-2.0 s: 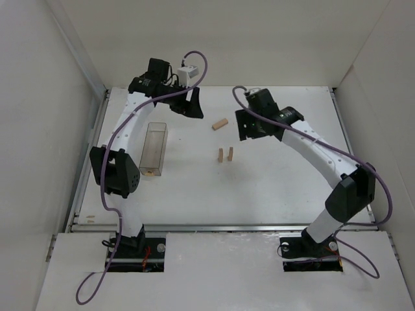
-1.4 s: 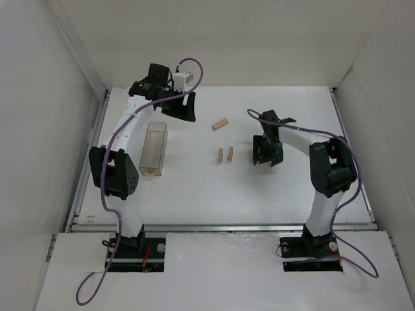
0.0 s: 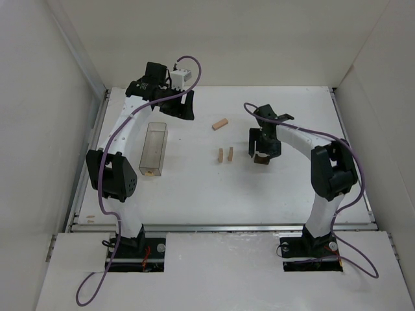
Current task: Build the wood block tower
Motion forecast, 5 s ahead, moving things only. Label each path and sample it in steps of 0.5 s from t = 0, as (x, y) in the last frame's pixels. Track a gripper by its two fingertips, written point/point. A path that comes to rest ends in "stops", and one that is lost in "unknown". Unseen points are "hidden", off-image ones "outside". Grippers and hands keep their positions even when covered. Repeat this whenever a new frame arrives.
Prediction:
dark brown arch block: (261, 159) (263, 159) (263, 158) (260, 159) (260, 159) (259, 159) (255, 151) (245, 139) (230, 145) (229, 147) (227, 148)
robot's left gripper: (180, 113)/(194, 118) (180, 114)/(194, 118) (181, 114)/(194, 119) (181, 115)/(194, 119) (181, 115)/(194, 119) (181, 115)/(194, 119) (181, 115)/(194, 119) (172, 113)/(187, 117) (169, 114)/(185, 118) stops
robot's right gripper: (253, 156)/(270, 158) (256, 156)/(272, 157) (253, 157)/(270, 157) (249, 156)/(269, 155) (252, 156)/(271, 156) (253, 157)/(269, 157) (253, 157)/(267, 158) (234, 136)/(249, 136) (223, 144)/(238, 142) (221, 145)/(236, 143) (220, 147)/(234, 145)

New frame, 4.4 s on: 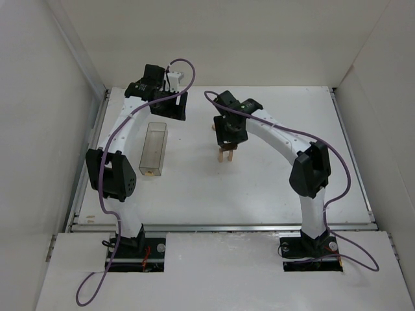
light wood block: (220, 124) hidden hidden hidden (220, 124) (220, 124) (221, 124) (220, 123) (217, 103) (220, 112) (226, 135)
robot's left gripper: (169, 115)/(185, 119) (169, 115)/(185, 119) (169, 115)/(185, 119) (170, 115)/(185, 119) (171, 114)/(186, 118) (205, 108)/(216, 117) (210, 117)/(221, 127) (218, 124)/(221, 126) (212, 105)/(215, 109) (223, 126)/(225, 130) (224, 139)/(226, 143)
robot's right gripper: (222, 145)/(237, 143) (220, 147)/(234, 145) (220, 147)/(234, 145) (219, 147)/(235, 145) (216, 141)/(237, 138) (242, 115)/(264, 115) (243, 119)/(265, 116) (248, 114)/(269, 110) (250, 119)/(270, 116) (256, 121)/(277, 116) (260, 121)/(281, 117)

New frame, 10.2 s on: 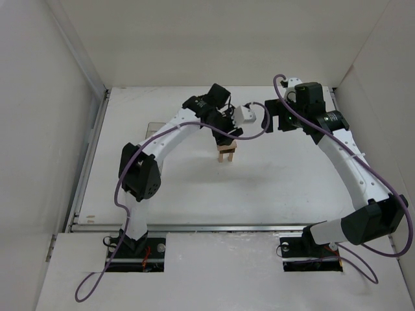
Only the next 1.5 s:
robot's left gripper: (227, 132)/(230, 144) (154, 79)/(178, 85) (106, 88)/(133, 82) (106, 89)/(133, 82)
robot's right gripper: (262, 124)/(284, 121) (300, 113)/(326, 119) (321, 106)/(346, 119) (321, 108)/(346, 120)

